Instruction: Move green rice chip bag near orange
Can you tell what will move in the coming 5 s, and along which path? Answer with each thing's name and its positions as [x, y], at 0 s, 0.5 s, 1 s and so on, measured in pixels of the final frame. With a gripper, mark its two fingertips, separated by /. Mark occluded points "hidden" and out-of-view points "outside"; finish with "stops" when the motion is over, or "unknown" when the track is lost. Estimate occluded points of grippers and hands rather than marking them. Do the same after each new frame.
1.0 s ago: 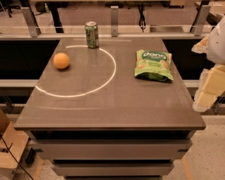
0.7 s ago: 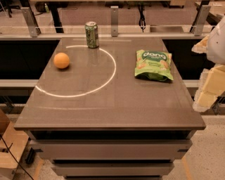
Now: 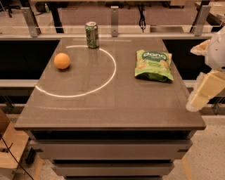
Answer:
green rice chip bag: [154, 66] [154, 66] [154, 66] [154, 66] [154, 66] [154, 66] [154, 66] [153, 61] [147, 58] [132, 56] [121, 57]
robot gripper with cream fingers: [190, 108]/[191, 51] [177, 99]/[186, 47] [174, 95]/[187, 46] [160, 84]/[182, 42] [152, 79]/[176, 44] [149, 77]/[170, 50] [147, 76]/[164, 56] [148, 72]/[158, 57] [144, 66]/[149, 57] [131, 56]/[133, 50] [120, 55]/[122, 49]

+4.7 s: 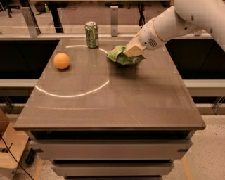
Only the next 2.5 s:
green rice chip bag: [126, 55] [119, 57] [107, 60] [95, 63] [89, 64] [86, 65]
robot gripper with cream fingers: [125, 53]/[127, 48] [118, 56]/[119, 50] [107, 59]/[109, 53] [95, 63]/[98, 56] [88, 67]/[91, 57] [84, 70]/[88, 58]

